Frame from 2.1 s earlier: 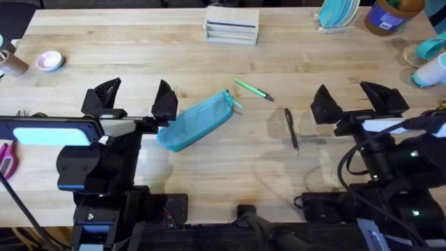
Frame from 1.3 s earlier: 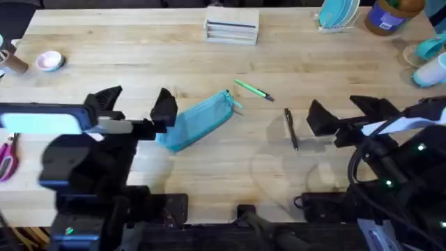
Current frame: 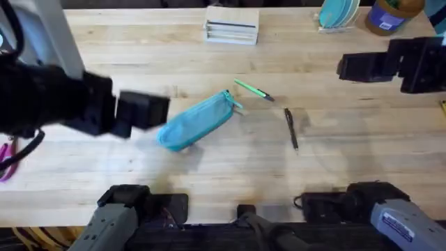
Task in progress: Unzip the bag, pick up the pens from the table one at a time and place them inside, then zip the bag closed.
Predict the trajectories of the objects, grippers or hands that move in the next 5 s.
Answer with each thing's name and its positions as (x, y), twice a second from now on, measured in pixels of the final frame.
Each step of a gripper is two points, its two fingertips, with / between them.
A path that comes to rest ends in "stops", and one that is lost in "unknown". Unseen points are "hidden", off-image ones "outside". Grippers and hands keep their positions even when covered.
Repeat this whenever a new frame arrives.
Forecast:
robot's left gripper: (112, 87)/(159, 100) (130, 97)/(169, 123) (142, 111)/(176, 131) (147, 113)/(183, 123) (142, 113)/(176, 126) (151, 119)/(178, 135) (161, 119)/(185, 133) (158, 123)/(182, 138) (160, 126)/(181, 139) (170, 129)/(170, 129) (170, 128)/(170, 128)
robot's right gripper: (342, 66)/(385, 65) (344, 59)/(387, 58) (344, 56)/(388, 54) (344, 56)/(388, 55) (332, 60)/(372, 60) (331, 59)/(370, 59) (331, 59)/(370, 59) (331, 56)/(371, 56) (331, 56)/(371, 56) (331, 56)/(371, 56) (303, 55)/(335, 44)

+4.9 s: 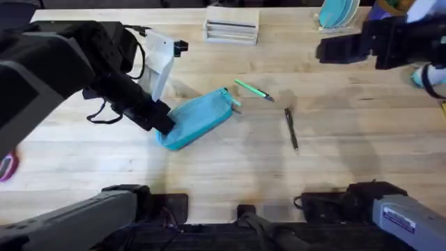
robot's right gripper: (319, 50)/(356, 45) (255, 92)/(275, 64) (237, 110)/(252, 83) (233, 104)/(250, 79) (224, 99)/(246, 84) (217, 101)/(238, 87) (217, 99)/(232, 88) (218, 101)/(229, 93) (222, 98)/(226, 96) (224, 97)/(224, 97) (224, 86)/(224, 86)

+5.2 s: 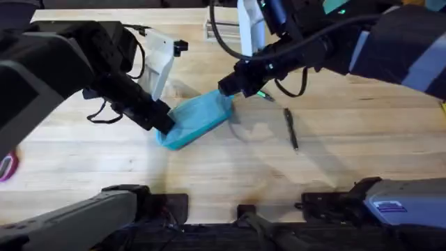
robot's left gripper: (170, 128)/(170, 128) (169, 128)/(169, 128) (169, 128)/(170, 128) (169, 128)/(169, 128) (170, 127)/(170, 127) (165, 118)/(179, 127) (161, 120)/(184, 135) (128, 100)/(160, 120) (124, 99)/(157, 120) (124, 99)/(157, 120) (128, 90)/(161, 111)
robot's right gripper: (221, 87)/(221, 87) (199, 102)/(199, 102) (178, 113)/(178, 113) (172, 118)/(174, 116) (178, 115)/(200, 84) (205, 91)/(229, 65) (208, 95)/(231, 69) (200, 81)/(216, 49) (205, 75)/(198, 30) (197, 68)/(197, 67) (201, 92)/(201, 91)

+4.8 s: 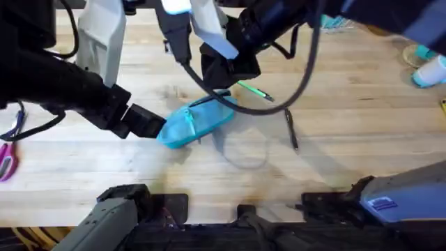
robot's left gripper: (124, 99)/(157, 120) (137, 86)/(167, 111) (139, 89)/(161, 121) (126, 80)/(151, 112) stops
robot's right gripper: (203, 80)/(203, 80) (203, 90)/(203, 90) (206, 93)/(206, 92) (201, 100)/(200, 100) (200, 106)/(200, 106) (199, 119)/(199, 119) (204, 133)/(193, 107) (203, 132)/(193, 106) (209, 112)/(204, 81) (255, 62)/(274, 35) (257, 61)/(280, 37)

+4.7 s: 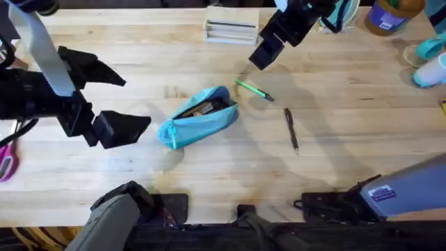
green pen: (254, 90) (254, 90) (254, 90) (254, 90) (254, 90) (260, 82) (262, 57) hidden hidden hidden hidden
robot's right gripper: (257, 60)/(279, 34) (256, 77)/(277, 54) (253, 96)/(271, 77) (253, 100)/(269, 82) (259, 93)/(259, 93) (264, 86)/(265, 86) (270, 58)/(270, 58) (250, 70)/(250, 70) (230, 95)/(230, 95) (215, 106)/(214, 106) (202, 113)/(201, 112)

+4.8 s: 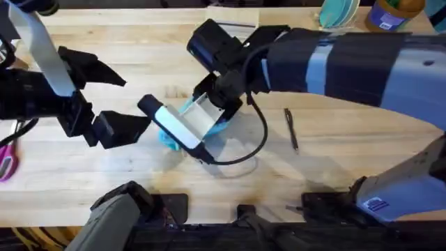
black pen: (291, 129) (291, 129) (291, 129) (291, 129) (291, 129) (291, 129) (291, 129) (291, 129) (291, 128) (272, 91) (232, 78)
robot's right gripper: (204, 113)/(204, 113) (212, 123)/(188, 99) (207, 111)/(191, 75) (278, 66)/(304, 31) (288, 87)/(319, 78) (282, 115)/(313, 111) (272, 119)/(301, 114) (285, 116)/(295, 114) (290, 116)/(290, 115) (269, 73)/(269, 73) (215, 56)/(215, 56)

